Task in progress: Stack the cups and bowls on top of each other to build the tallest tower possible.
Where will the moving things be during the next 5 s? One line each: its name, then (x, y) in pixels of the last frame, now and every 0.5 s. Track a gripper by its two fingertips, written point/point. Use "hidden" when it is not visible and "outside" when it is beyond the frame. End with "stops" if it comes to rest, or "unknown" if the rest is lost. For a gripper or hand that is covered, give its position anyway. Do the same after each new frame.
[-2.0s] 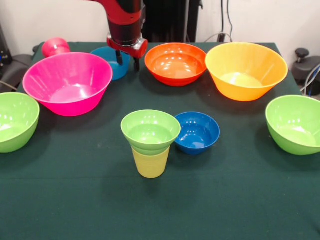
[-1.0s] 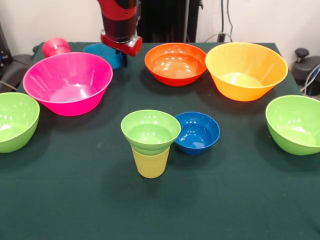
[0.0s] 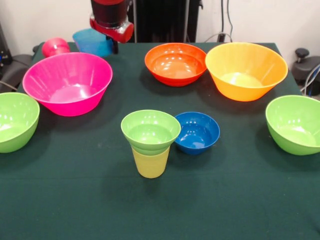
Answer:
translucent light blue bowl: (93, 43) (84, 22) (88, 12) (107, 17) (118, 31) (114, 56) (109, 73) (113, 66) (116, 41) (115, 39) (110, 68)
robot gripper: (110, 52)/(115, 53) (102, 32)/(108, 34) (107, 21)/(113, 24) (128, 26)/(135, 29) (141, 41)/(148, 44) (139, 67)/(146, 70) (136, 85)/(143, 88) (140, 79)/(148, 83) (144, 55)/(153, 59) (143, 53)/(153, 57) (139, 81)/(148, 85)

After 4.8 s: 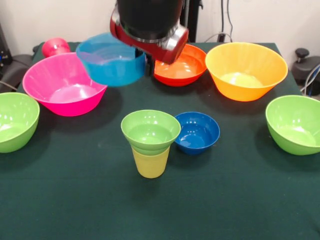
translucent light blue bowl: (111, 59) (109, 86) (107, 101) (105, 99) (107, 97) (115, 100) (120, 101) (118, 101) (117, 98) (130, 101) (148, 109)
robot gripper: (140, 73)/(149, 76) (137, 100)/(145, 103) (135, 115)/(142, 118) (133, 114)/(141, 117) (135, 112)/(144, 116) (143, 114)/(151, 118) (148, 116)/(156, 120) (145, 116)/(153, 119) (145, 115)/(153, 118) (156, 118)/(165, 121) (173, 125)/(181, 129)

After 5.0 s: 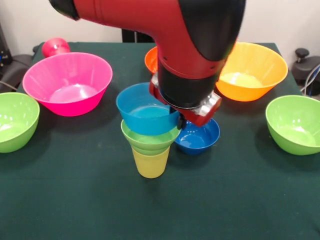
translucent light blue bowl: (148, 109) (154, 116) (151, 116) (152, 113) (153, 110) (153, 106) (153, 107) (152, 109) (151, 109) (151, 106) (150, 105)
robot gripper: (173, 125)/(181, 129) (178, 134)/(186, 137) (174, 134)/(182, 138) (176, 131)/(184, 134) (177, 127)/(185, 131) (178, 125)/(186, 128) (178, 125)/(186, 128) (177, 127)/(185, 131) (176, 127)/(184, 130) (175, 124)/(183, 128) (174, 122)/(182, 126)

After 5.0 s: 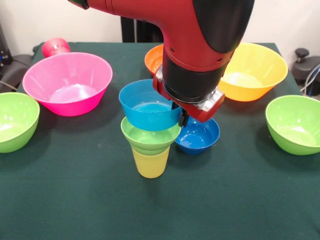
translucent light blue bowl: (150, 105) (150, 106) (148, 110) (146, 115) (146, 118) (145, 117) (144, 113) stops
robot gripper: (174, 122)/(182, 126) (173, 125)/(181, 128) (171, 129)/(179, 132) (170, 133)/(178, 137) (170, 136)/(178, 140) (169, 136)/(177, 139) (167, 132)/(175, 135) (165, 129)/(173, 133) (163, 131)/(171, 135) stops

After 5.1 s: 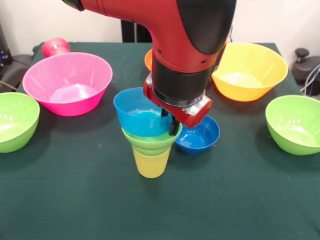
translucent light blue bowl: (143, 112) (158, 111) (163, 111) (167, 111) (169, 113) (149, 115) (150, 116) (151, 114) stops
small green bowl: (152, 133) (162, 133) (163, 131) (165, 130) (161, 131) (149, 128) (151, 127) stops
yellow cup: (151, 158) (157, 157) (157, 156) (158, 155) (156, 155) (150, 154) (153, 153) stops
robot gripper: (163, 131)/(173, 136) (158, 122)/(182, 141) (160, 122)/(183, 142) (159, 121)/(182, 142) (150, 125)/(173, 146) (141, 136)/(165, 156) (140, 137)/(163, 156) (142, 133)/(165, 151) (144, 124)/(166, 141) (140, 116)/(162, 133) (135, 115)/(157, 132)

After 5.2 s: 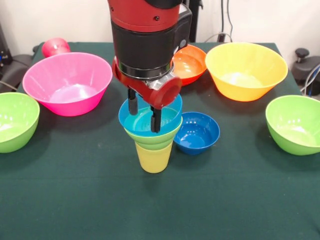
robot gripper: (134, 115)/(155, 132) (138, 95)/(161, 113) (160, 62)/(184, 77) (176, 41)/(199, 54) (176, 34)/(196, 46) (141, 29)/(153, 41) (133, 21)/(143, 32) (141, 17)/(153, 28) (152, 18)/(165, 27) (167, 21)/(181, 30) (178, 23)/(193, 32)

